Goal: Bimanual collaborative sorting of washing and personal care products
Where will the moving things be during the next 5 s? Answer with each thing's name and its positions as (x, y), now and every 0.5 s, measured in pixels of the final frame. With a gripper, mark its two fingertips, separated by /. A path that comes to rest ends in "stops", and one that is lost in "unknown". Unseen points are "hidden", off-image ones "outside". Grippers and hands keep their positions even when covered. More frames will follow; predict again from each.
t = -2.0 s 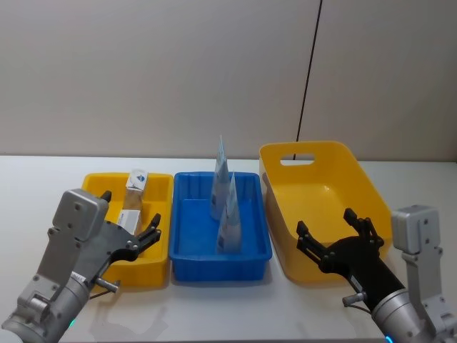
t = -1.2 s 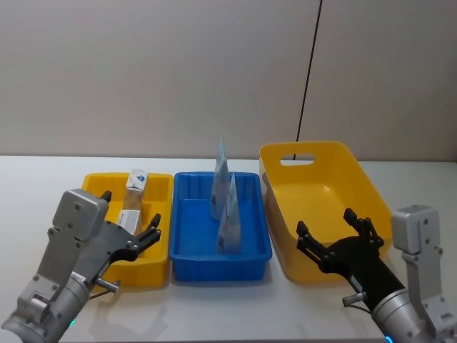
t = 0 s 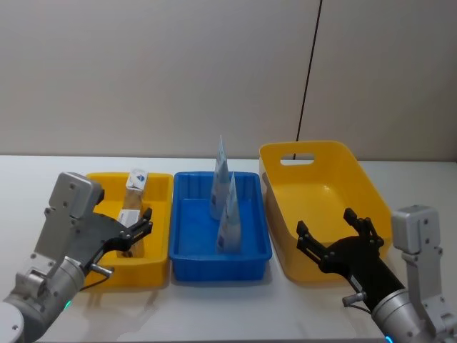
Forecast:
white box with red floral pattern: (129, 234) (129, 234) (129, 234) (129, 234) (129, 234) (129, 234) (129, 234) (125, 234) (119, 234) (114, 230) (113, 212)
robot's left gripper: (103, 193)/(147, 213) (98, 204)/(141, 220) (102, 215)/(145, 231) (103, 218)/(145, 234) (104, 220)/(145, 234) (103, 220)/(144, 234) (103, 219)/(142, 233) (105, 220)/(138, 231) (110, 222)/(128, 228) (107, 220)/(123, 225) (108, 193)/(123, 200)

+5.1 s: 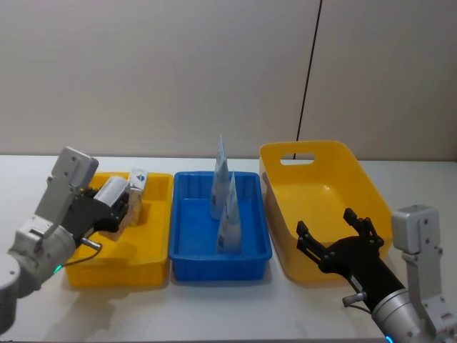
white box with red floral pattern: (114, 208) (122, 194) (131, 189) (141, 196) (153, 217) (170, 244) (176, 246) (177, 245) (180, 249) (181, 253) (181, 255)
robot's left gripper: (109, 189)/(124, 196) (118, 169)/(132, 180) (131, 165)/(142, 180) (145, 174)/(153, 192) (159, 193)/(163, 215) (178, 220)/(177, 244) (183, 222)/(183, 244) (183, 222)/(184, 243) (186, 226)/(187, 247) (187, 230)/(187, 253) (188, 232)/(187, 254)
robot's right gripper: (299, 224)/(345, 210) (299, 224)/(345, 210) (299, 224)/(345, 210) (299, 224)/(345, 210) (299, 224)/(345, 210) (299, 224)/(345, 210) (299, 224)/(345, 210) (299, 224)/(345, 210) (299, 224)/(345, 210) (299, 224)/(345, 210) (286, 216)/(329, 197)

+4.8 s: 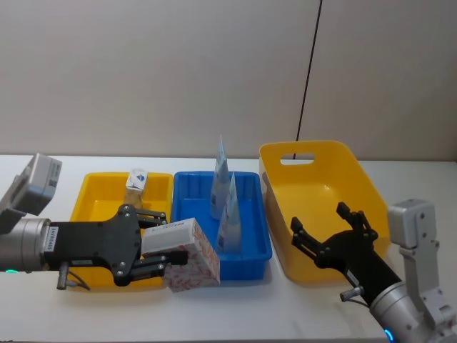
robot's right gripper: (293, 220)/(337, 203) (275, 210)/(315, 187) (262, 209)/(293, 179) (257, 217)/(278, 181) (259, 233)/(267, 191) (265, 261)/(259, 213) (253, 267)/(244, 217) (235, 260)/(230, 212) (219, 269)/(213, 220) (197, 275)/(192, 224) (178, 285)/(173, 231)

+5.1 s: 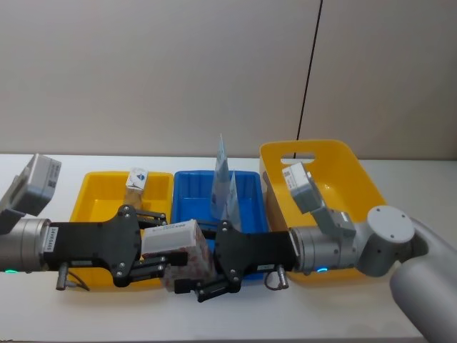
white box with red floral pattern: (179, 256) (175, 254) (185, 250) (194, 246) (215, 243) (248, 233) (276, 209) (296, 181) (314, 162) (322, 161) (320, 159)
robot's left gripper: (187, 232)/(187, 255) (188, 232)/(187, 255) (188, 229)/(187, 257) (188, 217)/(187, 272) stops
robot's right gripper: (175, 286)/(170, 234) (169, 274)/(167, 246) (174, 266)/(173, 246) (181, 260)/(180, 240) (208, 261)/(206, 241) (244, 253)/(242, 233) (270, 223)/(272, 206) (288, 189)/(293, 176) (306, 168)/(314, 158) (314, 168)/(324, 159) (310, 163)/(321, 155)

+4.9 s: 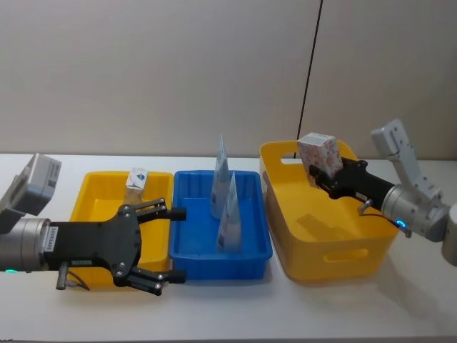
white box with red floral pattern: (321, 161) (318, 154) (291, 203) (295, 200) stops
robot's right gripper: (312, 165)/(322, 157) (310, 158)/(322, 150) (308, 160)/(337, 143) (301, 154)/(333, 136) (298, 153)/(332, 136) (290, 169)/(329, 151) (274, 198)/(316, 180) (257, 212)/(300, 195) (238, 217)/(280, 199) (227, 214)/(267, 196) (218, 211)/(257, 192)

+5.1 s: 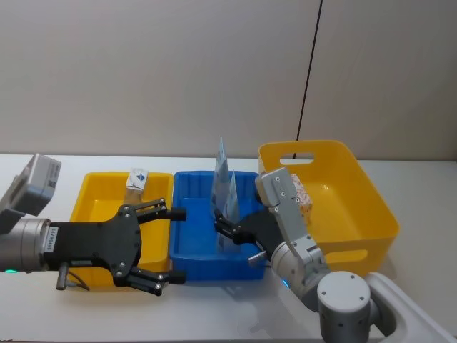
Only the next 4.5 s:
light blue stand-up pouch: (230, 217) (228, 216) (226, 215) (233, 214) (240, 198) (259, 166) (293, 158) (316, 175) (336, 196) (355, 217)
robot's right gripper: (216, 211)/(255, 192) (215, 208)/(244, 193) (223, 204)/(233, 199) (233, 202)/(235, 201) (242, 178)/(244, 177) (264, 142)/(266, 141) (302, 135)/(304, 134) (330, 155)/(332, 154) (350, 172)/(352, 171) (342, 176)/(357, 168)

